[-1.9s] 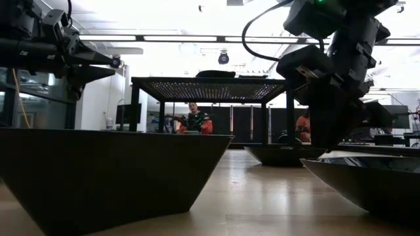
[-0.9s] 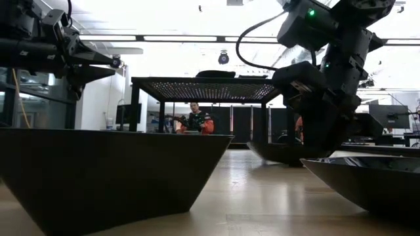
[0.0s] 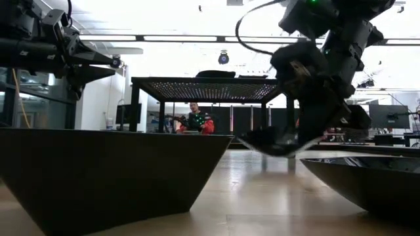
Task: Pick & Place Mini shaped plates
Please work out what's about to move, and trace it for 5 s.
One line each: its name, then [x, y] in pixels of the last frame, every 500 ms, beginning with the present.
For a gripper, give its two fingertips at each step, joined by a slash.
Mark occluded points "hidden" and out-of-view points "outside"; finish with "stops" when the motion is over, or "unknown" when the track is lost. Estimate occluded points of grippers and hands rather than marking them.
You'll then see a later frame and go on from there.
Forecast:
black oval mini plate: [279, 141] [276, 65] [274, 43] [267, 39] [259, 34] [252, 29] [243, 21] [235, 19] [229, 21] [225, 21] [223, 20]
robot's left gripper: [114, 72]/[113, 63] [114, 73]/[113, 63] [115, 73]/[114, 63] [115, 73]/[114, 64] [117, 54]/[115, 44] [144, 47]/[144, 27] [187, 31]/[194, 16] [206, 26]/[213, 12] [205, 26]/[212, 14] [204, 28]/[212, 16] [205, 26]/[211, 18]
robot's right gripper: [301, 144]/[301, 145] [291, 70]/[291, 70] [285, 54]/[285, 54] [280, 50]/[280, 50] [271, 47]/[271, 47] [263, 42]/[263, 42] [256, 24]/[256, 24] [248, 26]/[248, 26] [242, 26]/[242, 26] [237, 27]/[237, 27] [234, 25]/[234, 25]

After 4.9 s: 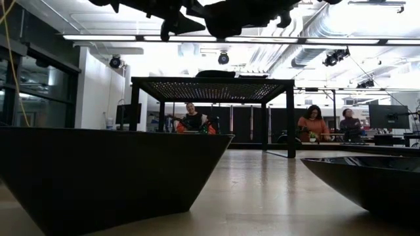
black oval mini plate: [224, 20] [221, 18] [217, 16] [212, 22] [204, 38] [201, 49] [203, 60] [209, 68] [211, 70] [214, 70] [215, 70]
robot's left gripper: [205, 27]/[211, 17] [206, 24]/[209, 20] [207, 23]/[207, 23] [206, 25]/[206, 24] [195, 39]/[195, 39] [193, 54]/[193, 54] [191, 65]/[191, 65] [196, 72]/[196, 72] [195, 73]/[196, 72] [199, 69]/[204, 63] [194, 64]/[200, 58]
robot's right gripper: [235, 26]/[235, 26] [232, 24]/[232, 24] [225, 21]/[226, 22] [225, 14]/[235, 18] outside outside outside outside stops

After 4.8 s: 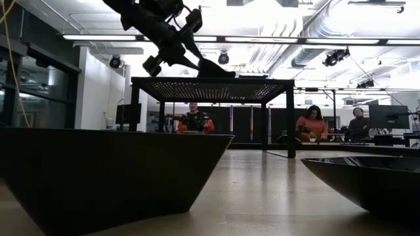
black oval mini plate: [388, 184] [388, 184] [388, 184] [388, 184] [388, 184] [388, 184] [388, 184] [388, 184] [391, 184] [398, 182] [362, 88]
robot's left gripper: [198, 66]/[203, 60] [185, 65]/[191, 59] [182, 49]/[187, 42] [147, 21]/[151, 12] outside outside outside outside outside outside outside
robot's right gripper: outside outside outside outside outside outside outside outside outside outside [415, 91]/[415, 91]

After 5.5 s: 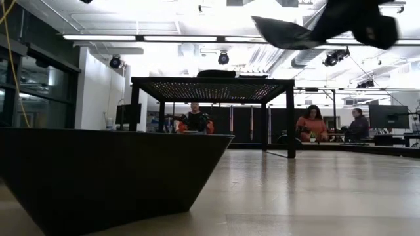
black oval mini plate: [288, 34] [256, 4] [254, 2] [246, 4] [229, 11] [212, 8] [218, 10] [217, 10] [216, 12] [216, 10] [211, 26]
robot's left gripper: outside outside outside [201, 12]/outside [203, 15]/outside [200, 20]/[210, 4] [201, 18]/[208, 9] [200, 19]/[205, 12] [202, 16]/[202, 15] [203, 15]/[203, 15] [201, 35]/[201, 35]
robot's right gripper: [310, 44]/[310, 44] [268, 11]/[268, 11] outside [258, 6]/[258, 6] [246, 14]/[246, 14] [229, 8]/[229, 8] [234, 10]/[234, 10] [233, 10]/[233, 10] [229, 9]/[229, 9] [225, 3]/[235, 2] outside

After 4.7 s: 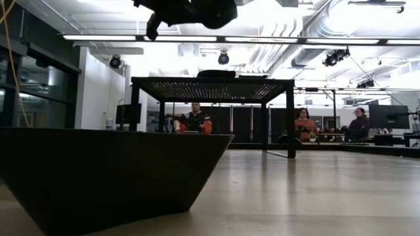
black oval mini plate: [216, 10] [208, 37] [200, 43] [211, 57] [212, 61] [214, 66] [214, 69] [214, 71] [215, 69] [216, 72] [217, 73]
robot's left gripper: [202, 21]/[202, 21] [197, 48]/[197, 48] [188, 49]/[188, 49] [196, 60]/[196, 60] [192, 63]/[192, 63] [194, 69]/[194, 69] [196, 67]/[198, 65] [195, 65]/[200, 61] [196, 63]/[201, 58] [196, 62]/[201, 57] [201, 56]/[206, 52]

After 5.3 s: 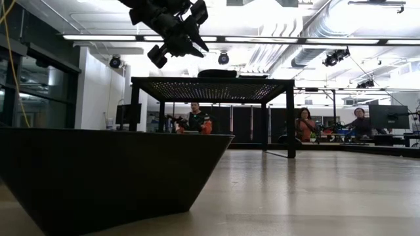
robot's left gripper: [202, 55]/[207, 50] [203, 55]/[207, 49] [203, 46]/[211, 32] outside outside outside outside outside outside outside outside
robot's right gripper: outside outside outside outside outside outside outside outside/[261, 20] [244, 44]/[274, 92] [203, 96]/[239, 141] [178, 133]/[215, 166]

